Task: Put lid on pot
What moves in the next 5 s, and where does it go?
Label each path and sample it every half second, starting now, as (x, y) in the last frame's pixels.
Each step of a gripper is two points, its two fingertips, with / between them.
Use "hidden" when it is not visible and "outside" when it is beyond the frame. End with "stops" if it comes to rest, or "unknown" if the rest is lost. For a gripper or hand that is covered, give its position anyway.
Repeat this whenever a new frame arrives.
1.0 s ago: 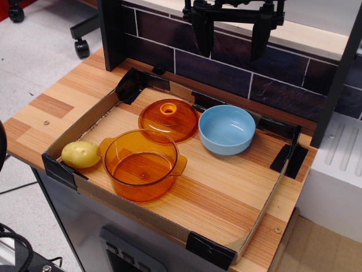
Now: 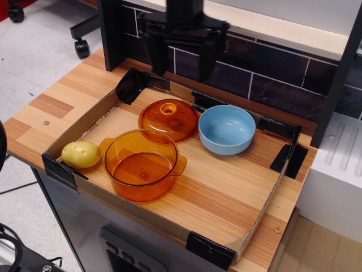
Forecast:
orange transparent lid: (169, 121) (169, 121) (169, 121) (169, 121) (170, 121) (167, 116) (163, 82) (152, 113) (148, 150) (146, 154) (143, 154)
black robot gripper: (159, 74)/(204, 80) (147, 91)/(187, 97) (150, 104)/(188, 109) (151, 110)/(188, 116) (153, 113)/(183, 119) (157, 109)/(176, 112) (151, 73)/(174, 75) (137, 103)/(161, 107) (134, 138)/(157, 143) (131, 144)/(154, 150) (126, 142)/(148, 147)

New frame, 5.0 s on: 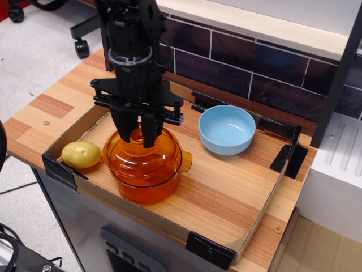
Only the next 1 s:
orange transparent lid: (143, 154) (142, 163) (147, 164)
black robot gripper: (126, 142)/(148, 147) (126, 154)/(149, 160) (133, 155)/(156, 162)

